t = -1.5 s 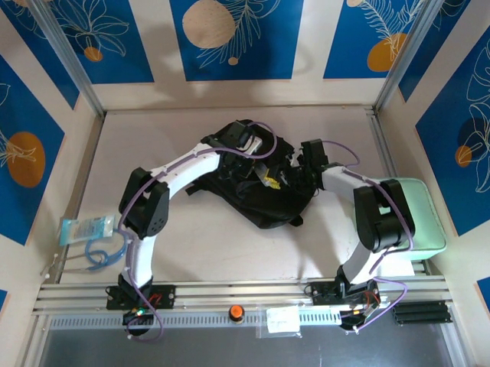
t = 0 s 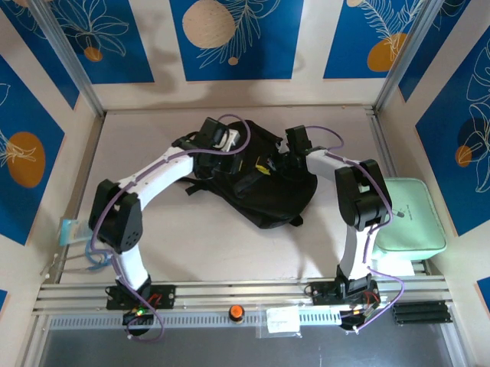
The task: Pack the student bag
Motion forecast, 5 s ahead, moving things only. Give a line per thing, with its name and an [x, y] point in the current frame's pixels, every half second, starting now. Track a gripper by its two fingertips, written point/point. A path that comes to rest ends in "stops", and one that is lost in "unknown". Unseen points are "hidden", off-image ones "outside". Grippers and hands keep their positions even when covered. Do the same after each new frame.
black backpack: [256, 174] [256, 174] [256, 174] [256, 174] [256, 174] [256, 174] [256, 174] [256, 174] [257, 173] [254, 170] [245, 165]
robot's left gripper: [229, 163]/[237, 165] [188, 171]/[204, 167] [174, 179]/[194, 169] [176, 178]/[197, 167] [184, 178]/[201, 166] [215, 179]/[221, 172] [226, 181]/[231, 176] [231, 180]/[231, 180] [231, 180]/[231, 180] [229, 178]/[229, 178] [207, 147]/[210, 144]
robot's right gripper: [257, 166]/[260, 168] [249, 169]/[259, 170] [231, 176]/[240, 173] [231, 180]/[238, 177] [234, 177]/[234, 177] [238, 172]/[238, 172] [239, 171]/[239, 171] [241, 173]/[241, 173] [269, 153]/[269, 153] [280, 146]/[280, 146] [263, 147]/[263, 147]

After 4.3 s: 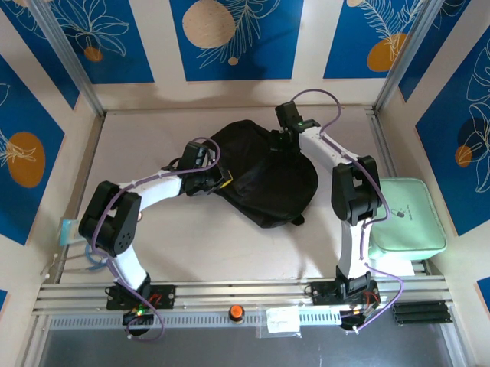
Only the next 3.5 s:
black backpack: [258, 173] [249, 166] [239, 164] stops
robot's left gripper: [231, 180]/[231, 180] [215, 156]/[215, 156] [194, 146]/[208, 140] [143, 163]/[171, 158] [126, 178]/[154, 174] [129, 176]/[157, 175] [134, 175]/[161, 174] [141, 175]/[168, 175]
robot's right gripper: [280, 146]/[280, 146] [272, 146]/[273, 146] [257, 143]/[270, 146] [302, 148]/[329, 156] [311, 173]/[338, 174] [314, 170]/[341, 170] [311, 172]/[336, 172] [311, 171]/[337, 171]

